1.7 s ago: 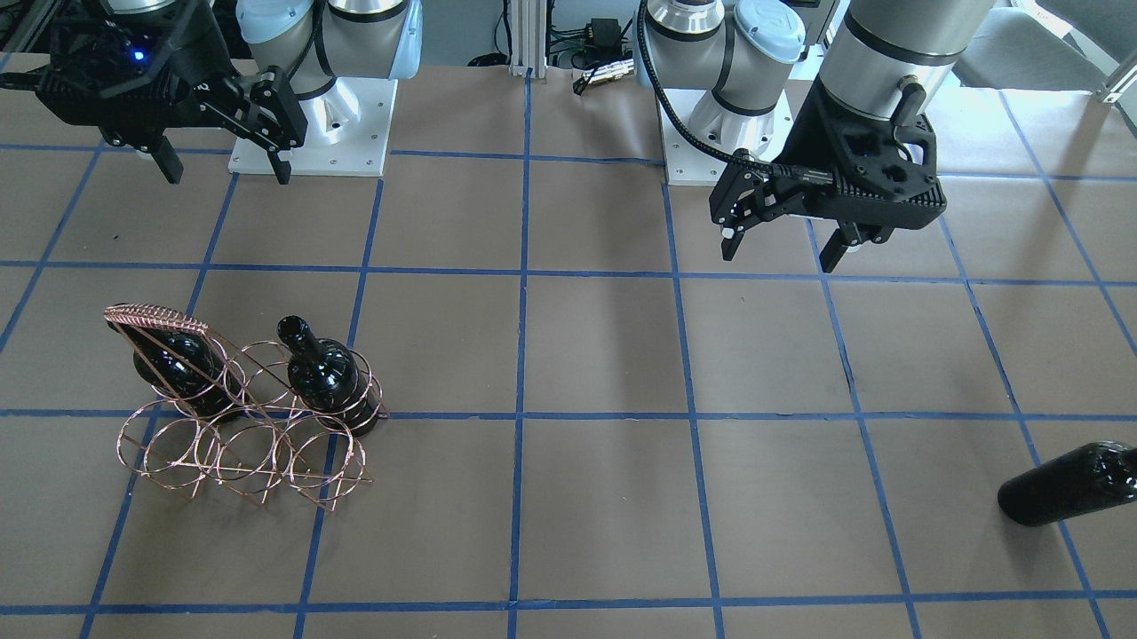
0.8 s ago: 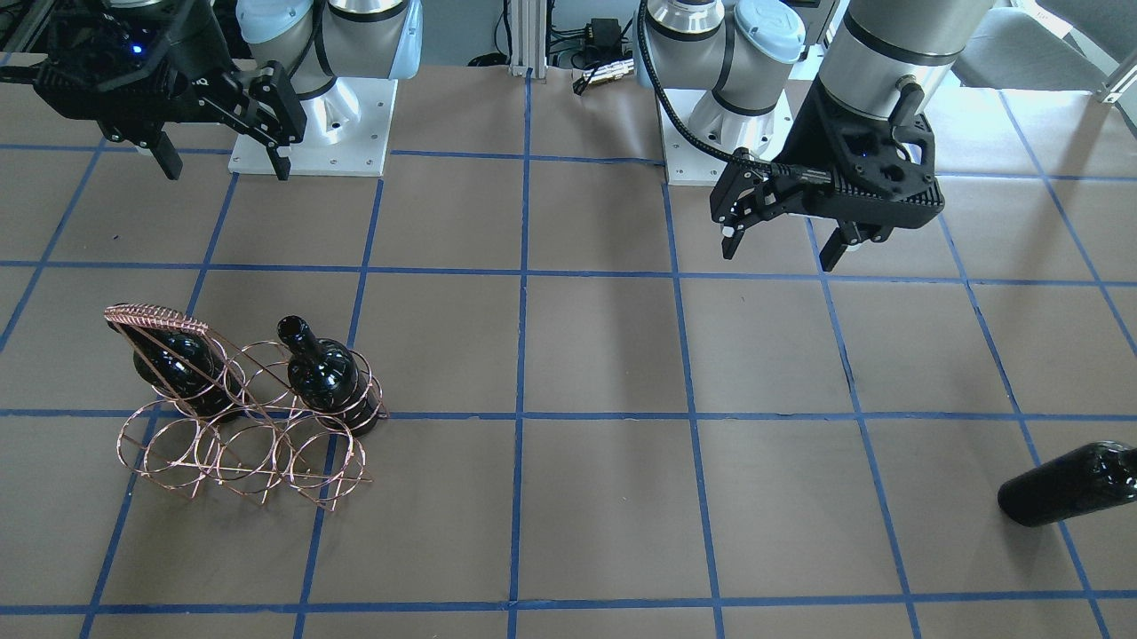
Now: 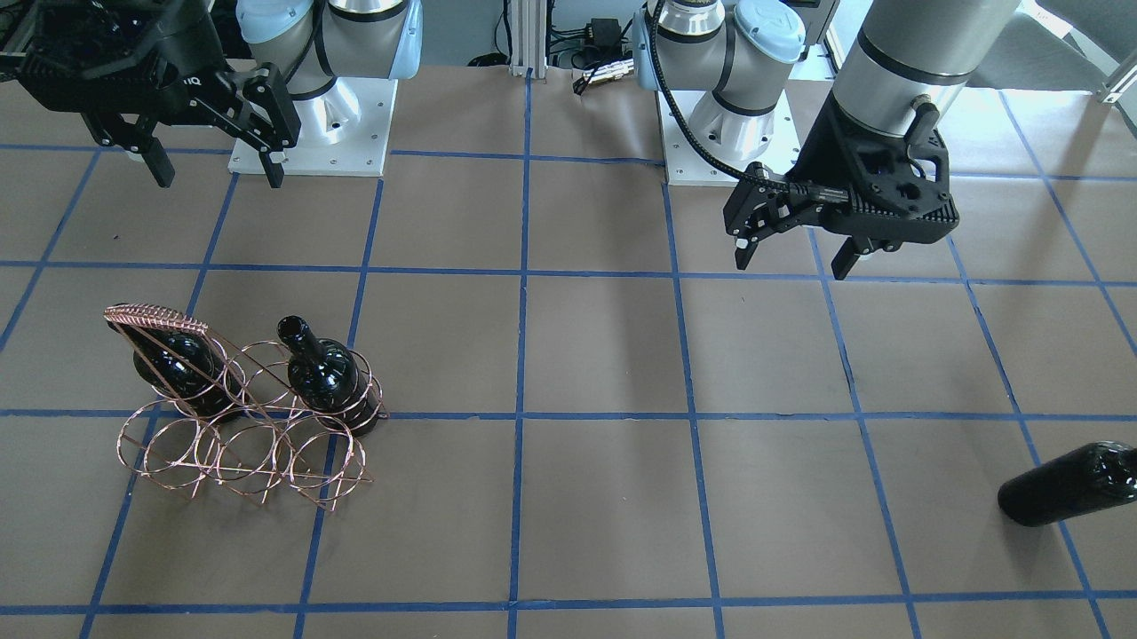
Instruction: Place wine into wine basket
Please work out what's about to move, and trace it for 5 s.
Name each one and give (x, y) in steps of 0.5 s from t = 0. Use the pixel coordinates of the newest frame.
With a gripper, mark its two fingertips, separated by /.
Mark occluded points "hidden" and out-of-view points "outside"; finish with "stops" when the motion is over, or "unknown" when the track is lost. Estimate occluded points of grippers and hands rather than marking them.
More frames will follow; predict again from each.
dark wine bottle: (1082, 481) (1082, 481) (1082, 481) (1082, 481) (1082, 481) (1082, 481) (1082, 481) (1080, 481) (1047, 483) (1015, 484) (944, 458)
robot's left gripper: (835, 273)/(747, 264) (939, 298)/(851, 290) (1121, 315)/(1031, 309) outside/(1125, 356) outside outside outside outside outside outside/(1113, 456) (988, 426)/(960, 428)
robot's right gripper: (276, 184)/(174, 182) (286, 172)/(185, 170) (288, 171)/(188, 170) (290, 175)/(199, 175) (292, 175)/(201, 175) (294, 177)/(207, 177) (292, 178)/(209, 178) (292, 178)/(209, 178) (293, 177)/(207, 177) (289, 178)/(214, 178) (286, 180)/(218, 180)

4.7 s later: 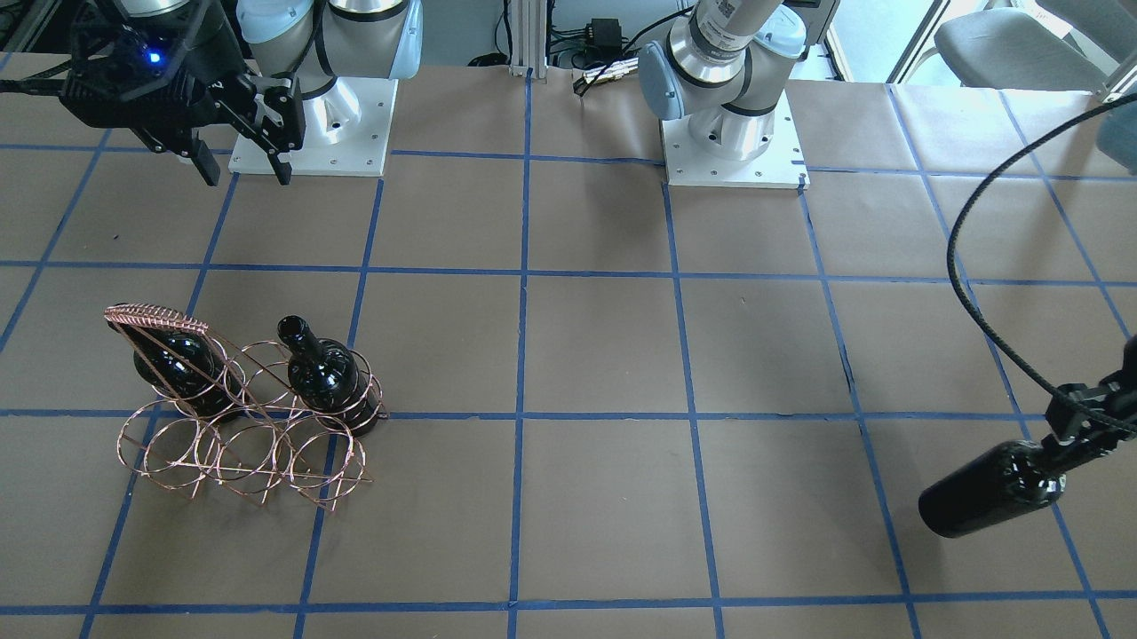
dark wine bottle: (1000, 485) (899, 436) (798, 388) (697, 340) (688, 330) (681, 321) (675, 314) stops
robot's left gripper: (1080, 448)/(1051, 450) (908, 401)/(880, 402) (793, 338)/(766, 339) (732, 304)/(706, 304) (727, 294)/(701, 294) (720, 291)/(696, 291) (727, 282)/(686, 282) (779, 259)/(704, 260) (897, 260)/(817, 268) (976, 257)/(907, 274) (978, 259)/(911, 277)
robot's right gripper: (287, 179)/(217, 180) (290, 179)/(212, 179) (289, 175)/(212, 176) (293, 171)/(207, 171) (297, 168)/(199, 168) (296, 168)/(198, 168) (294, 162)/(195, 160) (296, 134)/(198, 132) (294, 141)/(197, 139) (318, 175)/(218, 175) (454, 194)/(363, 188)

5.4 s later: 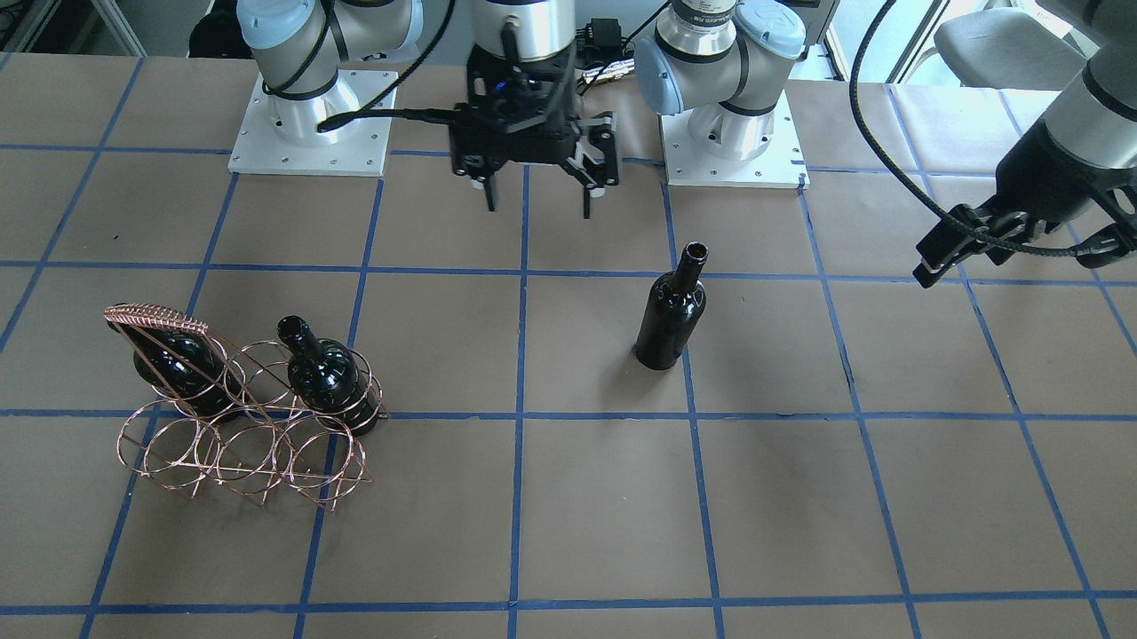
robot's right gripper: (611, 218)/(525, 210) (709, 221)/(628, 209) (740, 243)/(664, 229) (731, 263)/(658, 248) (719, 274)/(653, 260) (712, 279)/(654, 266) (715, 288)/(657, 276) (707, 289)/(655, 278) (702, 290)/(660, 281) (697, 288)/(668, 282) (706, 275)/(680, 270)

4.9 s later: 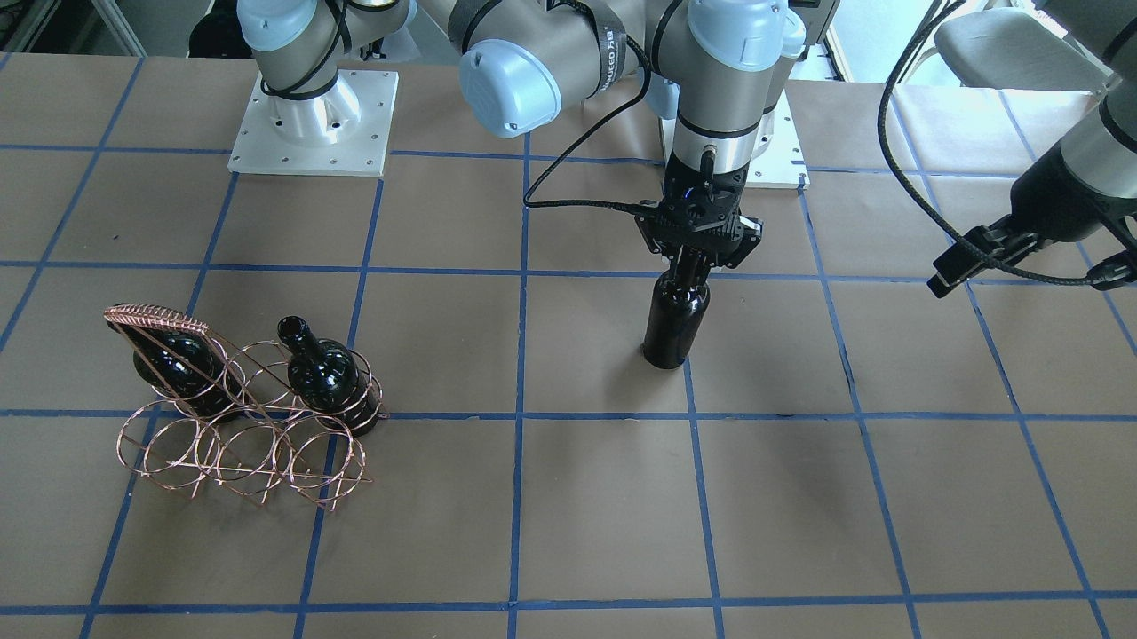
dark wine bottle: (677, 309) (627, 276) (536, 237) (394, 225) (262, 225) (205, 257) (198, 281) (206, 299) (215, 317) (222, 329) (226, 332)
robot's left gripper: (995, 266)/(935, 290) (995, 266)/(935, 291) (993, 266)/(933, 291) (969, 269)/(904, 289) (882, 282)/(803, 287) (837, 272)/(757, 268) (831, 262)/(752, 258) (828, 238)/(749, 234) (825, 241)/(747, 237) (818, 246)/(740, 241) (816, 246)/(738, 241)
robot's right gripper: (702, 281)/(677, 276) (691, 246)/(664, 242) (554, 195)/(522, 191) (369, 152)/(334, 148) (236, 169)/(199, 164) (172, 211)/(135, 207) (171, 240)/(134, 238) (178, 273)/(142, 273) (188, 286)/(152, 287) (193, 292)/(157, 294) (195, 296)/(159, 297)

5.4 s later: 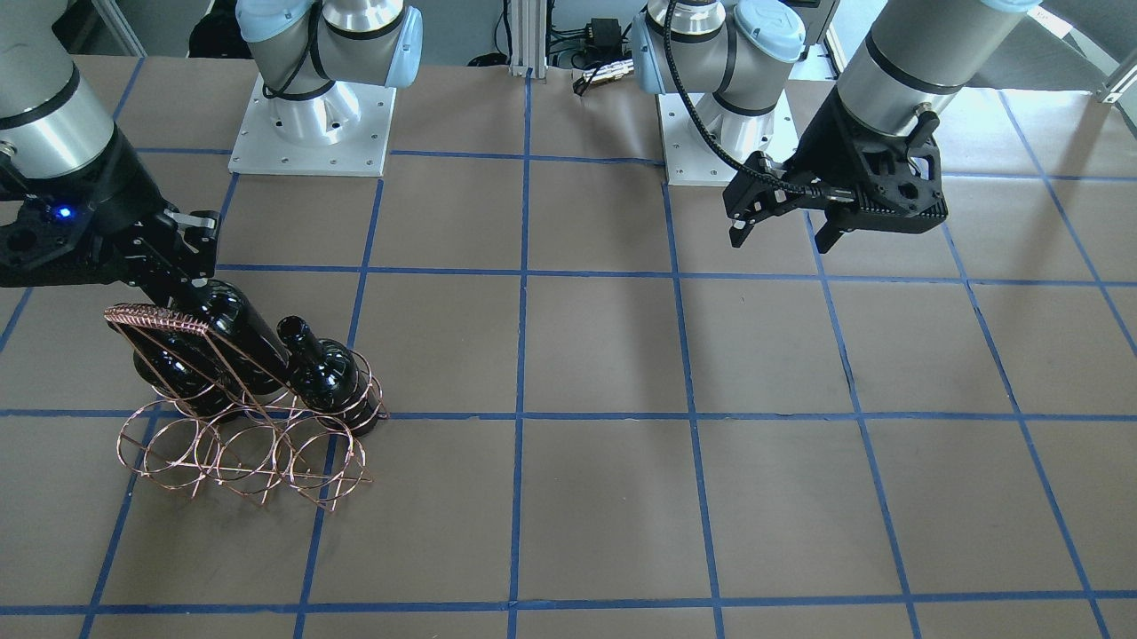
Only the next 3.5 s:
dark wine bottle: (229, 334) (238, 344) (246, 354) stops
robot's right gripper: (202, 297)/(168, 298) (213, 314)/(180, 316) (226, 335)/(194, 337) (234, 347)/(203, 349) (239, 346)/(192, 348) (238, 273)/(139, 276) (279, 186)/(174, 186) (297, 163)/(190, 162)

